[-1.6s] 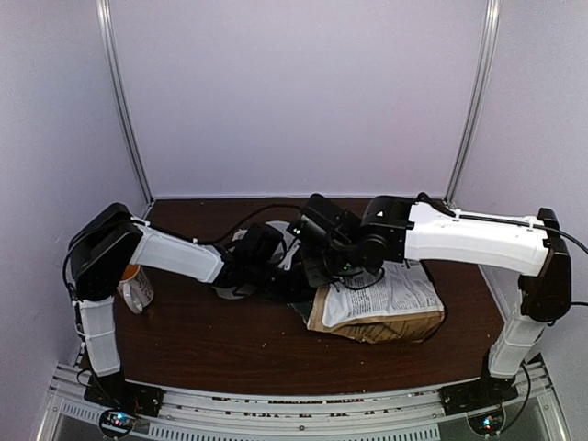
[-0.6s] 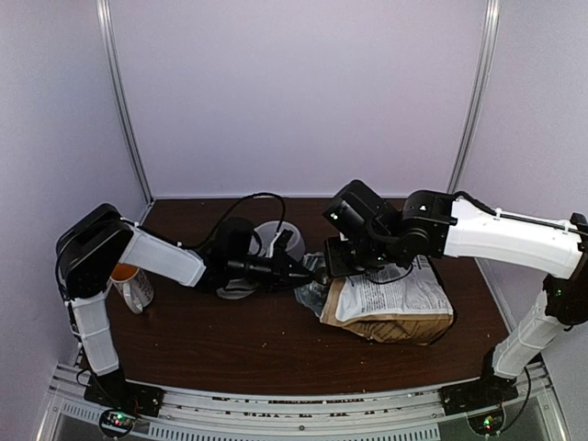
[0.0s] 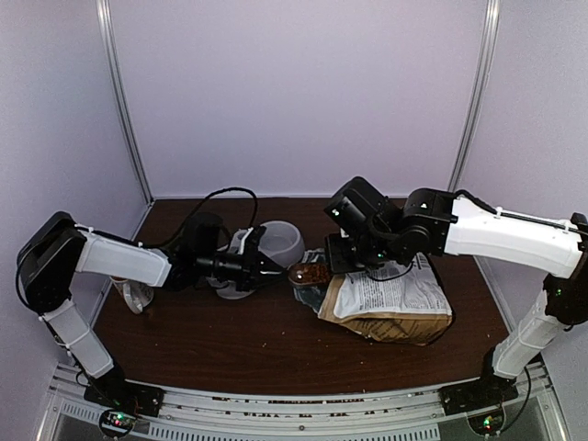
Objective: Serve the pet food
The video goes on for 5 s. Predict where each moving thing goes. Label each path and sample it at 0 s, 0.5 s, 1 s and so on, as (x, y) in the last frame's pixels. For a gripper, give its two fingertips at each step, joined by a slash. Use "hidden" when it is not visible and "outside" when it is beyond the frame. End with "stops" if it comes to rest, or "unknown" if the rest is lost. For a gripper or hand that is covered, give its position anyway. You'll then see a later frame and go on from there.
dog food bag: (378, 296) (377, 295) (377, 294) (368, 291) (356, 289) stops
metal scoop: (304, 274) (287, 266) (270, 258) (237, 256) (209, 264) (207, 261) (206, 257) (204, 255) (197, 236) (231, 243) (275, 279)
robot's left gripper: (285, 276)/(287, 274) (264, 270)/(265, 268) (248, 261)/(248, 259) (212, 257)/(213, 255) (191, 267)/(192, 265) (186, 266)/(188, 264) (190, 256)/(192, 255) (192, 254)/(195, 254) (185, 241)/(188, 241) (210, 240)/(212, 241) (256, 277)/(258, 278)
robot's right gripper: (333, 258)/(333, 258) (334, 256)/(334, 256) (335, 252)/(335, 252) (323, 247)/(323, 247) (314, 242)/(314, 242) (314, 242)/(314, 242) (314, 242)/(314, 242) (313, 243)/(313, 243) (316, 241)/(316, 241) (320, 240)/(320, 240) (313, 247)/(313, 247)

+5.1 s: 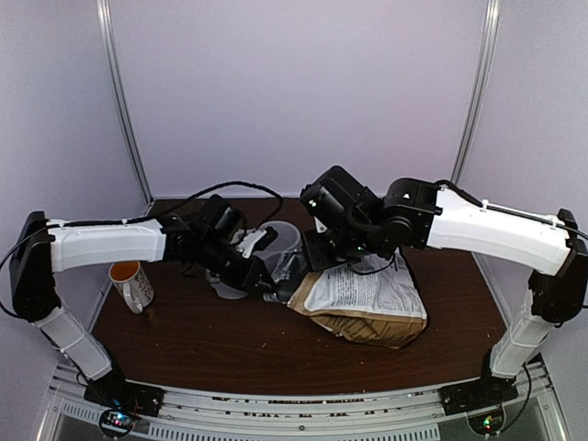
metal scoop: (286, 290) hidden hidden (290, 267) (261, 259) (239, 241) (239, 233) (240, 226) (241, 223) (242, 222) (238, 219)
robot's left gripper: (272, 289)/(275, 290) (317, 292)/(319, 292) (298, 273)/(299, 272) (268, 268)/(269, 267) (240, 262)/(240, 261) (217, 246)/(217, 244) (224, 220)/(225, 218) (226, 223)/(228, 222) (224, 225)/(227, 224) (229, 219)/(231, 218) (231, 218)/(234, 218)
robot's right gripper: (311, 252)/(311, 252) (312, 255)/(312, 255) (317, 251)/(317, 251) (322, 248)/(322, 248) stops

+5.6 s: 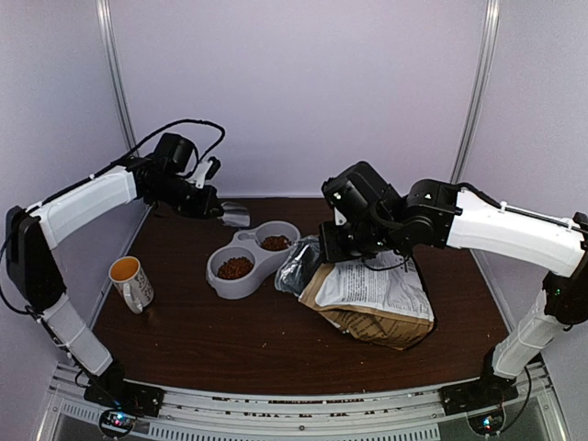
metal scoop: (231, 214) (252, 256) (288, 282) hidden hidden (333, 265) (301, 249) (285, 247) (262, 237) (241, 222) (238, 218)
robot's left gripper: (220, 213)/(223, 214) (230, 253)/(233, 255) (272, 277)/(275, 278) (332, 288)/(334, 288) (350, 281)/(351, 281) (318, 267)/(320, 266) (274, 249)/(275, 247) (258, 250)/(259, 248) (241, 244)/(242, 242) (216, 225)/(216, 222) (222, 219)/(224, 217)
robot's right gripper: (325, 244)/(325, 244) (327, 244)/(327, 244) (323, 253)/(323, 253) (324, 252)/(324, 252) (339, 246)/(339, 246) (344, 245)/(344, 245) (346, 243)/(346, 243) (345, 243)/(345, 243) (343, 245)/(343, 245) stops

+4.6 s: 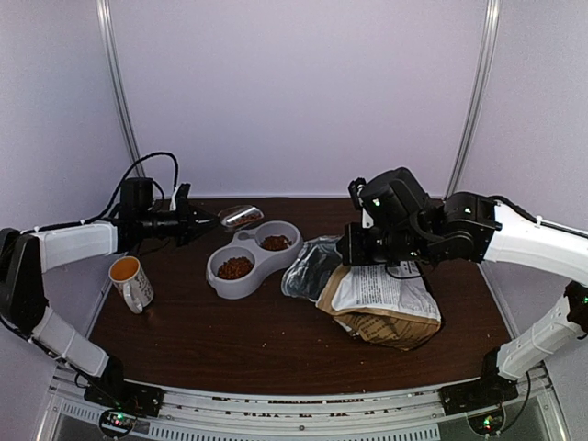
metal scoop: (236, 219) (238, 218) (242, 221) (246, 224) (242, 223) (256, 280) (261, 315) (264, 317) (257, 312) (252, 311) (258, 317)
robot's left gripper: (218, 223)/(219, 221) (221, 217)/(223, 215) (229, 222)/(231, 220) (233, 221)/(236, 221) (233, 222)/(236, 222) (238, 274)/(241, 274) (246, 318)/(248, 317) (247, 328)/(254, 328) (224, 322)/(249, 326) (200, 284)/(231, 290) (263, 276)/(289, 275)

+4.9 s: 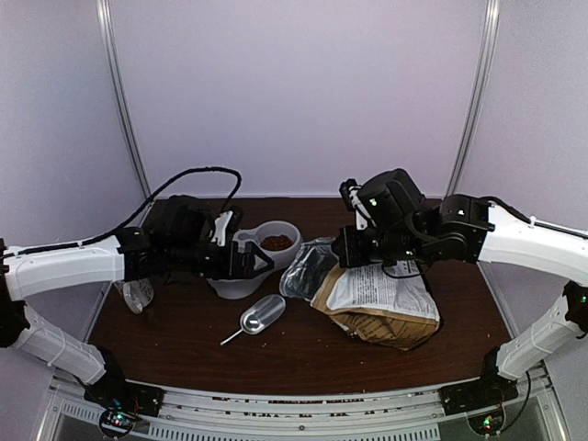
dog food bag: (365, 294) (367, 294) (370, 290) (362, 299) (347, 321) (345, 321) (345, 321) (337, 316) (324, 309) (319, 307) (318, 309)
metal scoop: (258, 317) (256, 315) (251, 310) (253, 311) (255, 314) (252, 310) (256, 314) (254, 313) (248, 309) stops
robot's left gripper: (247, 267)/(273, 266) (278, 292)/(294, 292) (320, 274)/(320, 274) (373, 261)/(373, 261) (326, 249)/(339, 262) (264, 231)/(274, 257) (290, 258)/(293, 271) (293, 264)/(293, 265) (261, 258)/(262, 258) (261, 257)/(261, 258) (257, 263)/(257, 264)
robot's right gripper: (335, 247)/(335, 247) (337, 246)/(337, 246) (346, 240)/(346, 240) (365, 237)/(365, 237) (343, 254)/(343, 254) (338, 262)/(338, 262) (338, 262)/(338, 262) (343, 257)/(349, 252) (387, 266)/(404, 242) (374, 277)/(387, 258) (388, 260)/(388, 260)

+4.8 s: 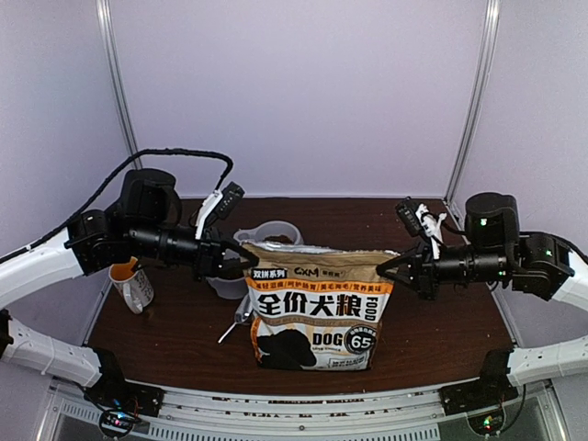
dog food bag: (317, 308) (319, 310) (321, 313) (322, 314) stops
metal scoop: (244, 308) (247, 309) (249, 309) (252, 311) stops
robot's left gripper: (255, 258)/(255, 258) (260, 271)/(260, 271) (260, 271)/(260, 271) (260, 272)/(260, 272) (263, 259)/(264, 275) (278, 284)/(281, 301) (274, 278)/(278, 292) (267, 256)/(269, 261) (270, 262)/(270, 262) stops
robot's right gripper: (380, 268)/(380, 268) (387, 268)/(387, 268) (370, 259)/(384, 241) (300, 268)/(314, 239) (294, 268)/(294, 267) (297, 267)/(297, 267) (300, 265)/(300, 265) (300, 266)/(300, 266) (299, 267)/(299, 267) (280, 260)/(284, 253) (276, 259)/(276, 259)

